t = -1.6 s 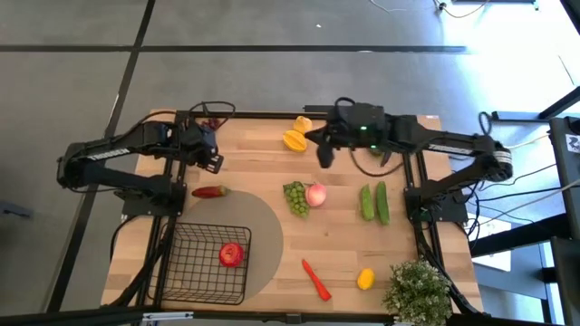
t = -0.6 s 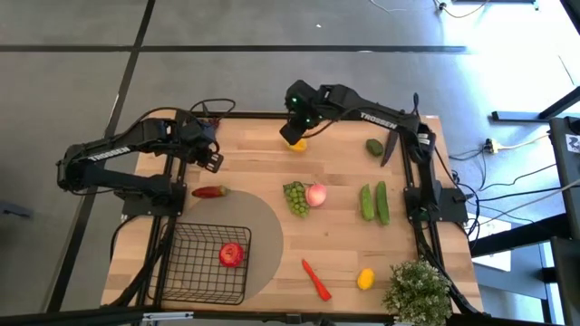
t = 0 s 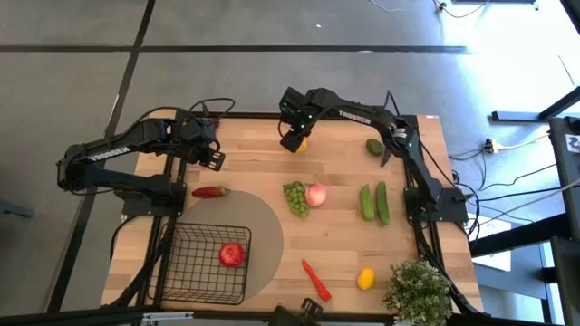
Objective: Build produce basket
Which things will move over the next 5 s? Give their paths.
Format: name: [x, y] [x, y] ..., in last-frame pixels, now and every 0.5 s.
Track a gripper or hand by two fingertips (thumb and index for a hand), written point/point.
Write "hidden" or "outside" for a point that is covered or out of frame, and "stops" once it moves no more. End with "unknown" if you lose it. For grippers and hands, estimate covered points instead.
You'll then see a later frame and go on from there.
robot's left gripper: [209, 156]/[213, 158] [209, 156]/[213, 158] [209, 156]/[213, 158] [209, 156]/[213, 158] [209, 156]/[213, 158] [209, 156]/[213, 158] [209, 156]/[213, 158] [220, 147]/[221, 152] [234, 147]/[234, 152] [246, 146]/[245, 151] [250, 147]/[249, 151]
robot's right gripper: [291, 142]/[294, 139] [294, 138]/[297, 134] [294, 138]/[297, 134] [295, 138]/[298, 134] [294, 140]/[296, 137] [291, 137]/[292, 137] [282, 136]/[282, 136] [273, 148]/[273, 147] [267, 146]/[267, 146] [258, 147]/[258, 147] [259, 148]/[259, 148]

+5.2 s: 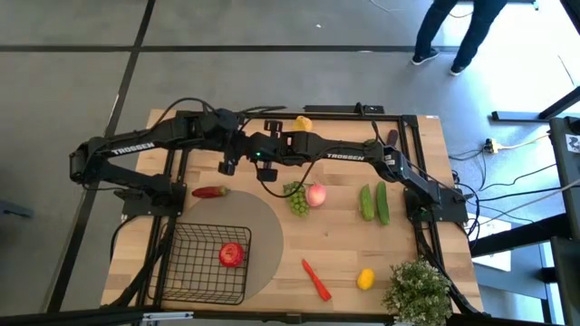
yellow starfruit: hidden hidden hidden [256, 145] [251, 142] [250, 143] [249, 144] [246, 146] [232, 158] [210, 193] [193, 220]
robot's left gripper: [249, 144]/[248, 149] [248, 145]/[246, 150] [248, 148]/[246, 153] [235, 136]/[235, 141] [237, 142]/[237, 147] [239, 141]/[239, 146] [240, 142]/[240, 143] [238, 147]/[238, 147] [223, 155]/[223, 155] [200, 190]/[200, 190] [183, 216]/[183, 216]
robot's right gripper: [259, 148]/[259, 148] [257, 152]/[257, 152] [258, 151]/[258, 151] [257, 149]/[257, 149] [251, 145]/[251, 145] [249, 145]/[249, 145] [249, 144]/[249, 144] [248, 147]/[248, 143] [252, 145]/[252, 140] [260, 135]/[261, 130] [260, 144]/[261, 139]

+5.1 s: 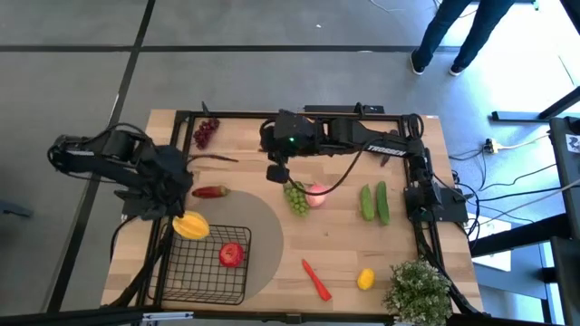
yellow starfruit: [190, 225] [190, 236] [197, 246] [201, 252] stops
robot's left gripper: [183, 217]/[183, 217] [185, 232]/[185, 232] [197, 245]/[197, 245] [201, 251]/[201, 251] [208, 244]/[207, 245] [209, 241]/[208, 246] [210, 228]/[211, 232] [207, 190]/[210, 194] [215, 187]/[218, 190] [230, 189]/[232, 193] [229, 188]/[231, 191]
robot's right gripper: [259, 152]/[260, 147] [261, 181]/[260, 176] [268, 195]/[266, 190] [273, 202]/[271, 197] [273, 201]/[271, 197] [274, 200]/[272, 196] [276, 197]/[275, 192] [277, 186]/[275, 182] [279, 182]/[278, 178] stops

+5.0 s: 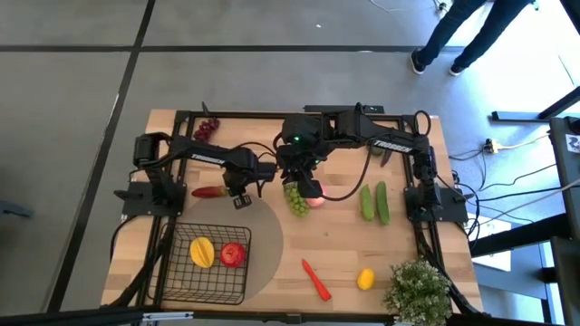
dark red chili pepper: [210, 191] [210, 191] [210, 191] [207, 193] [205, 194] [211, 194] [209, 199] [206, 216] hidden hidden hidden
robot's left gripper: [229, 188]/[231, 191] [226, 188]/[227, 192] [228, 188]/[229, 192] [220, 190]/[222, 194] [221, 192]/[221, 192] [224, 187]/[224, 187] [222, 186]/[222, 186] [217, 219]/[217, 219] [209, 248]/[209, 248] [201, 240]/[201, 240] [186, 224]/[186, 224]

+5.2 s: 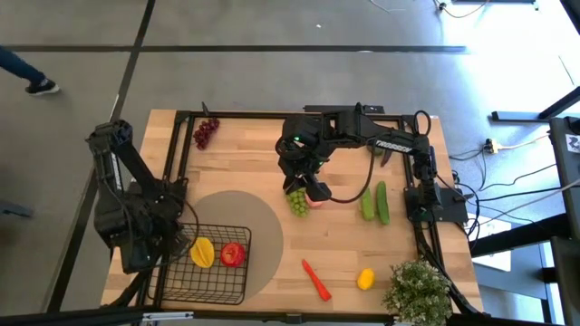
robot's left gripper: [183, 224]/[183, 224] [186, 226]/[186, 226] [187, 227]/[187, 227] [186, 226]/[186, 226] [194, 223]/[194, 223] [190, 225]/[190, 225] [190, 221]/[192, 223] [189, 222]/[193, 226] [191, 223]/[195, 227] [201, 197]/[205, 200] [203, 188]/[207, 191]
robot's right gripper: [287, 194]/[284, 190] [286, 194]/[283, 190] [286, 194]/[283, 190] [286, 194]/[283, 190] [285, 193]/[282, 189] [285, 193]/[282, 189] [285, 193]/[282, 189] [285, 193]/[282, 189] [300, 185]/[298, 180] [321, 185]/[319, 181] [341, 185]/[342, 181]

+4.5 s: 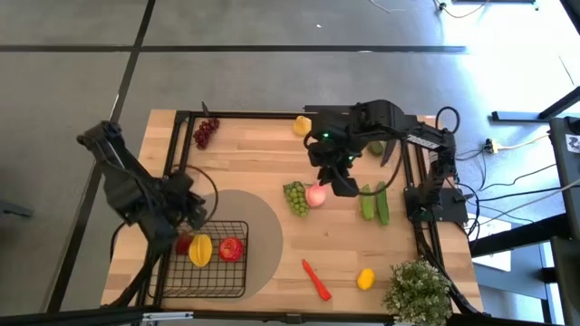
hand on the right: outside outside outside outside outside outside [343, 322]/[332, 305] [345, 317]/[335, 295] [345, 315]/[335, 291] stops
robot's left gripper: [201, 197]/[205, 200] [203, 188]/[207, 191] [204, 185]/[208, 188] [205, 183]/[209, 186] [205, 182]/[209, 186] [212, 174]/[216, 177] [214, 162]/[218, 164] [213, 158]/[218, 160] stops
robot's right gripper: [321, 185]/[319, 181] [341, 185]/[342, 181] [338, 206]/[341, 203] [319, 194]/[321, 192] [299, 162]/[304, 159] [296, 121]/[301, 120] [301, 126]/[302, 120] [304, 119]/[305, 112] stops

